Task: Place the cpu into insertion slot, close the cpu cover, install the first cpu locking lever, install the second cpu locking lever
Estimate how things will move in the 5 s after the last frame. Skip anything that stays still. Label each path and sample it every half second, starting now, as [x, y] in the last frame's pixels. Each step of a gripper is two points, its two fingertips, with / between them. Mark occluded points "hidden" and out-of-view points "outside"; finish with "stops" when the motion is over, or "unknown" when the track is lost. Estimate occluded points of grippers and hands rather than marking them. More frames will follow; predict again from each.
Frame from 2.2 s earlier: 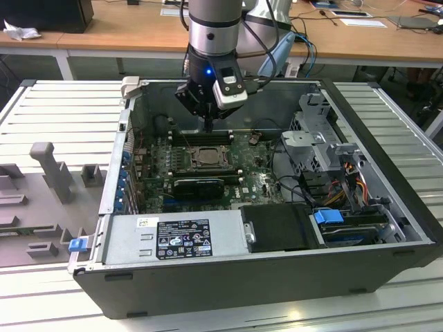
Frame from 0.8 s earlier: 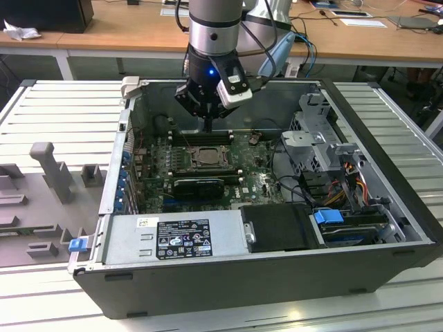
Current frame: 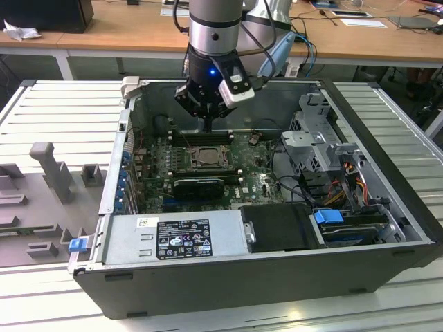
gripper: [207, 139]/[207, 139] [207, 139]/[207, 139] [207, 139]/[207, 139] [207, 139]/[206, 139] [203, 139]/[203, 139] [200, 139]/[200, 139] [199, 139]/[198, 140] [197, 140]/[197, 140] [196, 140]/[196, 140] [191, 140]/[191, 140] [187, 142]/[186, 142]

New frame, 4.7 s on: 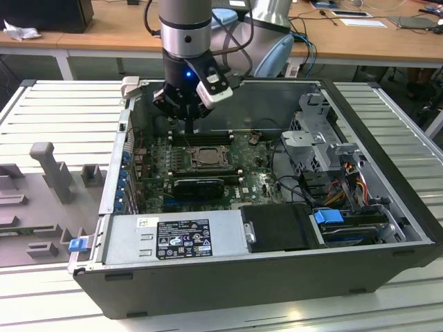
gripper: [188, 141]/[188, 141] [184, 143]/[183, 143] [178, 144]/[178, 144] [174, 144]/[174, 144] [172, 146]/[171, 146] [171, 144]/[171, 144] [171, 140]/[171, 140] [171, 140]/[171, 140] [172, 140]/[172, 140] [174, 140]/[174, 140] [176, 140]/[176, 140]

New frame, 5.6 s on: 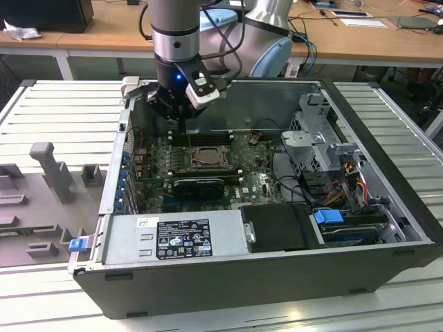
metal cpu locking lever: [189, 136] [192, 136] [197, 137] [202, 139] [205, 140] stops
gripper: [181, 139]/[181, 139] [186, 139]/[186, 139] [190, 139]/[190, 139] [194, 139]/[193, 139] [198, 138]/[197, 138] [199, 139]/[198, 139] [199, 139]/[199, 139] [203, 140]/[203, 140] [204, 142]/[204, 142] [206, 142]/[206, 142] [209, 143]/[208, 143]

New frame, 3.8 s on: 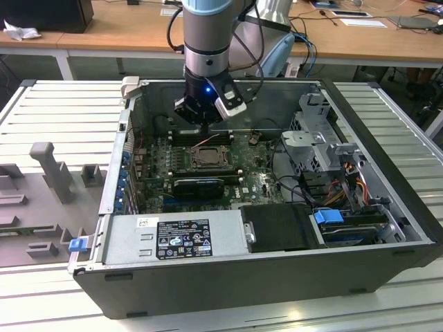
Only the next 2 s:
gripper: [203, 141]/[203, 141] [206, 142]/[205, 142] [207, 142]/[207, 142] [210, 145]/[210, 145] [212, 146]/[211, 146]

